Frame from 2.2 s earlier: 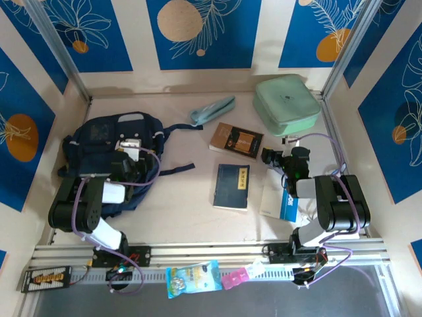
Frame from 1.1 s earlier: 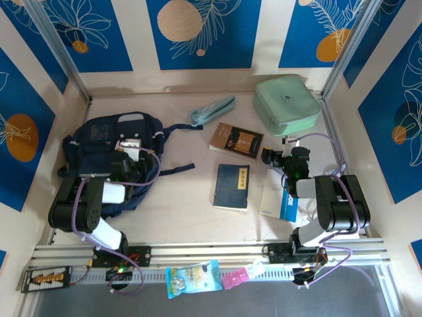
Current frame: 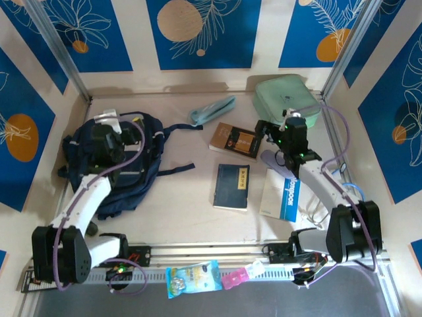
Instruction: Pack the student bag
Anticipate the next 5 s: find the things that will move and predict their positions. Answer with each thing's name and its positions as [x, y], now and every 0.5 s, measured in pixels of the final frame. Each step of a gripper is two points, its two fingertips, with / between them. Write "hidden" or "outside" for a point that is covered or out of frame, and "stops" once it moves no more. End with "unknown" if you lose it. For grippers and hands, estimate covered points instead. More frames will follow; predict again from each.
navy blue backpack: [115, 162] [115, 161] [133, 152] [159, 139] [162, 139] [162, 139] [166, 132] [169, 129] [169, 128] [167, 128] [165, 126]
light blue pencil case: [212, 111] [212, 111] [219, 109] [229, 105] [231, 104] [231, 104] [232, 104] [235, 104] stops
brown and black book: [236, 141] [236, 141] [236, 141] [236, 141] [236, 141] [236, 141] [237, 141] [242, 144] stops
left gripper: [138, 120]/[140, 138] [147, 123]/[149, 142] [168, 126]/[169, 135] [191, 118]/[191, 125] [179, 127]/[180, 135] [161, 148]/[164, 156] [162, 144]/[164, 151] [163, 140]/[164, 146] [178, 146]/[177, 153] [191, 151]/[189, 161] [197, 144]/[194, 155]
right gripper: [259, 123]/[256, 139] [229, 122]/[225, 140] [219, 126]/[217, 139] [220, 126]/[218, 139] [211, 130]/[215, 143] [196, 133]/[209, 145] [200, 136]/[208, 143] [202, 140]/[210, 148] [203, 139]/[210, 146] [202, 134]/[207, 139] [201, 127]/[204, 132]

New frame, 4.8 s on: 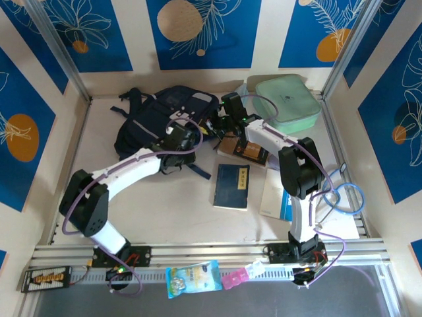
left gripper: [194, 149]/[192, 162] [201, 135]/[198, 145] [200, 138]/[198, 143] [199, 138]/[198, 141] [199, 136]/[198, 139] [198, 134]/[197, 137] [181, 147]/[180, 150] [176, 153]/[175, 157] [175, 155]/[173, 158] [162, 165]/[160, 168] [176, 161]/[174, 168]
right gripper: [201, 128]/[204, 133] [202, 126]/[204, 130] [201, 125]/[203, 129] [200, 123]/[202, 127] [198, 122]/[201, 126] [197, 121]/[200, 125] [196, 120]/[200, 124] [196, 119]/[199, 124] [196, 119]/[199, 124] [200, 122]/[204, 126] [205, 119]/[213, 127]

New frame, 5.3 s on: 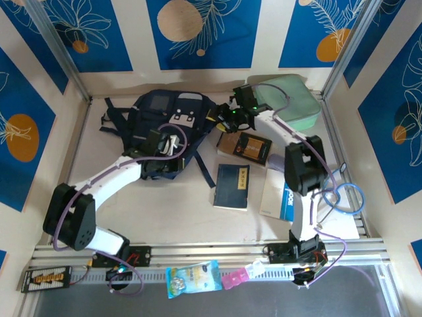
navy blue backpack: [167, 131] [170, 133] [170, 133] [171, 133] [171, 133] [174, 136] [177, 139] [177, 140] [172, 136] [169, 133] [169, 133]
light blue pencil case: [238, 104] [239, 104] [239, 104] [239, 104] [239, 104] [239, 103] [239, 102] [237, 101] [234, 98] stops
left gripper: [184, 158]/[182, 168] [192, 149]/[187, 162] [194, 149]/[187, 162] [182, 154]/[177, 163] [167, 159]/[165, 164] [179, 158]/[174, 165] [198, 156]/[188, 166] [208, 154]/[197, 165] [203, 155]/[197, 163] [197, 157]/[194, 162] [189, 160]/[187, 164]
right gripper: [207, 117]/[219, 128] [202, 137]/[209, 155] [197, 145]/[199, 158] [196, 144]/[198, 153] [196, 144]/[198, 149] [202, 146]/[205, 153] [209, 149]/[214, 159] [212, 150]/[218, 161] [211, 146]/[215, 156] [209, 143]/[212, 151] [206, 143]/[207, 148]

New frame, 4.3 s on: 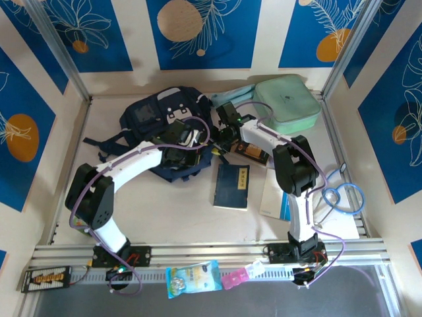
left gripper: [200, 156]/[197, 162] [192, 159]/[190, 163] [180, 162]/[179, 165] [164, 166]/[162, 168] [150, 163]/[149, 165] [142, 157]/[141, 159] [144, 150]/[143, 154] [149, 143]/[149, 149] [154, 136]/[154, 143] [193, 151]/[192, 159] [228, 170]/[226, 178]
right gripper: [210, 143]/[214, 153] [207, 143]/[209, 149] [205, 143]/[207, 147] [206, 143]/[207, 147] [206, 143]/[208, 147] [207, 142]/[209, 146] [214, 141]/[216, 147] [221, 140]/[224, 148] [228, 139]/[233, 149] [236, 163]/[240, 170] [241, 172]/[245, 178]

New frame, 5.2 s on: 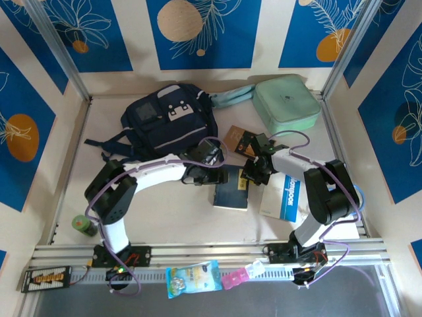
dark blue notebook with yellow label: [231, 187] [231, 187] [231, 187] [231, 187] [233, 185] [234, 183] [233, 177] [219, 138] [205, 99] stops
left gripper: [227, 174]/[218, 183] [228, 175]/[212, 182] [229, 176]/[213, 183] [230, 176]/[214, 184] [231, 174]/[220, 180] [232, 175]/[226, 178] [228, 170]/[225, 173] [213, 136]/[211, 139] [198, 102]/[196, 106] stops
right gripper: [241, 174]/[245, 180] [241, 177]/[245, 182] [241, 181]/[245, 186] [242, 184]/[246, 188] [244, 184]/[248, 188] [244, 183]/[248, 188] [248, 177]/[254, 185] [238, 150]/[244, 165] [226, 122]/[229, 142] [221, 109]/[220, 128] [224, 112]/[222, 129]

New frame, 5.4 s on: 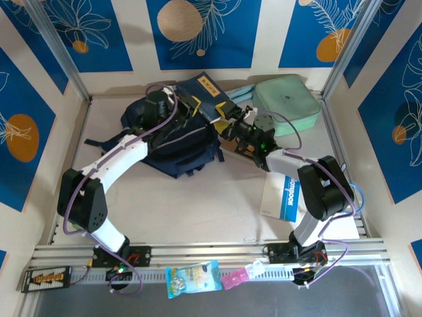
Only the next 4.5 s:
navy blue backpack: [171, 130] [171, 130] [171, 130] [171, 130] [170, 129] [169, 128] [169, 128] [173, 132] [176, 137] [179, 140]
dark blue notebook with yellow label: [204, 98] [207, 100] [220, 112] [233, 129] [235, 133] [238, 136] [240, 137] [244, 135] [227, 141] [199, 130]
left gripper: [199, 102]/[197, 106] [200, 103]/[196, 110] [200, 115]/[193, 129] [199, 136]/[195, 146] [195, 141]/[191, 147] [191, 145]/[188, 148] [188, 136]/[185, 138] [184, 127]/[181, 130] [180, 120]/[177, 123] [178, 117]/[175, 120]
right gripper: [216, 106]/[215, 124] [218, 109]/[220, 118] [229, 118]/[231, 125] [240, 134]/[242, 139] [242, 137]/[245, 142] [245, 140]/[247, 145] [246, 141]/[249, 146] [249, 141]/[252, 147] [234, 144]/[237, 150] [208, 134]/[210, 139]

